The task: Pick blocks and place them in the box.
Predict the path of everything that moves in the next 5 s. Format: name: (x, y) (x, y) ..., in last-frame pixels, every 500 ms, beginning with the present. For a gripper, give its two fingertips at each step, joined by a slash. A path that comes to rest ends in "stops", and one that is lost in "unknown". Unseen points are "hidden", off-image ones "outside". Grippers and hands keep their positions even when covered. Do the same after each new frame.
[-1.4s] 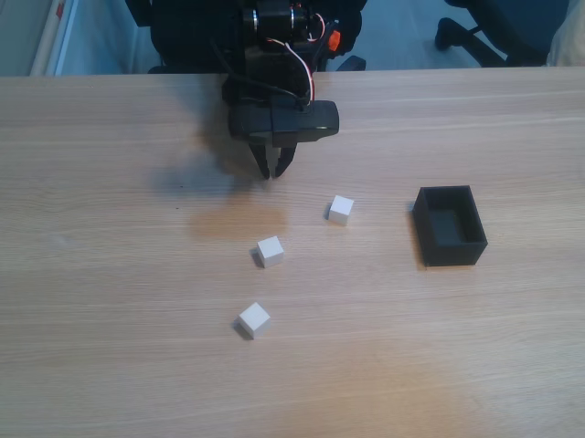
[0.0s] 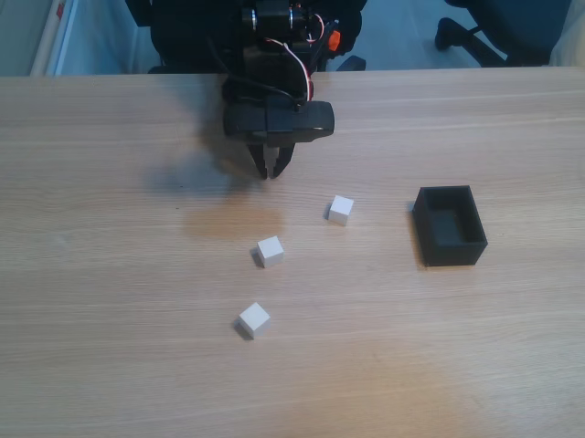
white cube: (341, 210) (341, 210) (341, 210) (341, 210) (341, 210) (341, 210) hidden hidden hidden (455, 165) (457, 181)
gripper: (268, 175)/(268, 175) (274, 172)/(280, 172) (289, 150)/(314, 151) (302, 155)/(343, 158) (315, 173)/(348, 178) (326, 192)/(361, 197) (329, 206)/(362, 212) (331, 210)/(342, 212) (342, 204)/(353, 205) (428, 177)/(440, 175) (452, 173)/(477, 166)

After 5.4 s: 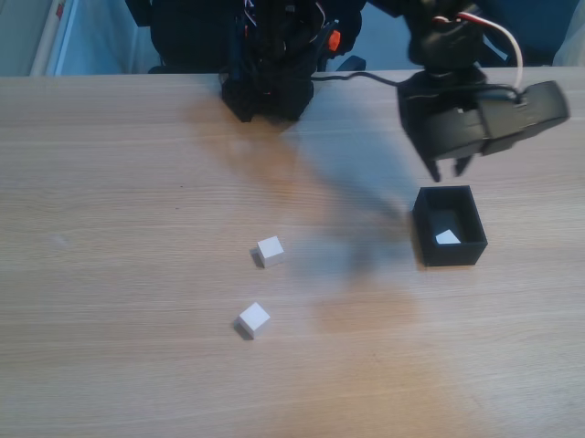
white cube: (271, 251) (271, 251) (271, 251) (271, 251) (269, 251) (267, 252) (264, 253) (318, 231) (389, 201) (454, 178) (450, 199)
gripper: (441, 182)/(447, 180) (309, 191)/(316, 191) (264, 222)/(297, 226) (258, 221)/(290, 222) (255, 238)/(288, 237) (254, 255)/(286, 253) (256, 262)/(270, 261) (276, 260)/(288, 259) (396, 206)/(406, 202) (454, 189)/(464, 183) (446, 199)/(464, 190)

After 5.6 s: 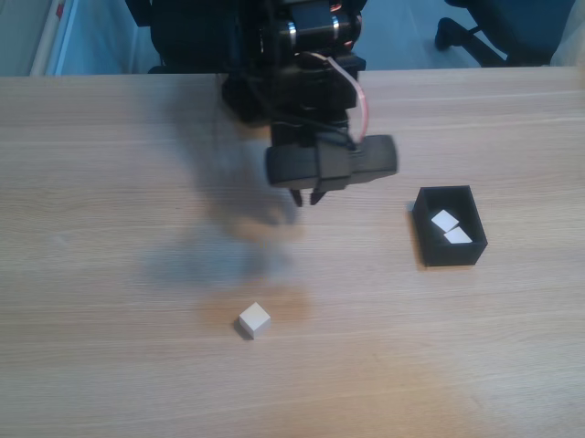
white cube: (254, 320) (254, 320) (254, 320) (254, 320) (255, 322) (254, 324) (251, 321) (272, 301) (364, 238) (455, 176) (456, 197)
gripper: (306, 207)/(307, 207) (253, 242)/(268, 241) (232, 277)/(260, 276) (229, 300)/(261, 295) (242, 323)/(275, 316) (241, 337)/(273, 331) (240, 337)/(254, 334) (261, 314)/(273, 312) (396, 204)/(407, 200) (450, 187)/(460, 182) (470, 196)/(493, 184)

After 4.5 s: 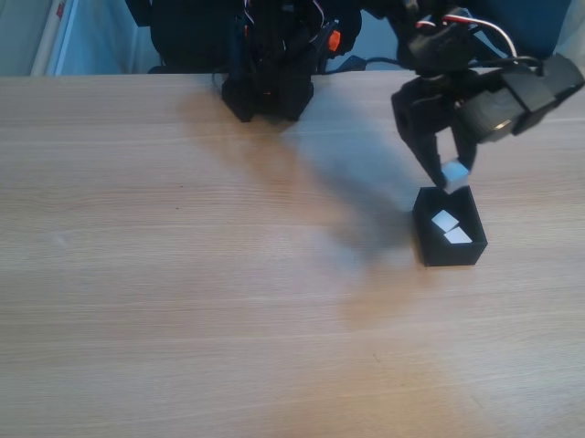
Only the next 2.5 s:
white cube: (455, 176) (456, 197) (458, 218) stops
gripper: (450, 187)/(460, 182) (470, 196)/(493, 184) (379, 177)/(379, 177) (297, 179)/(297, 179) (275, 178)/(275, 178) (273, 175)/(273, 175)

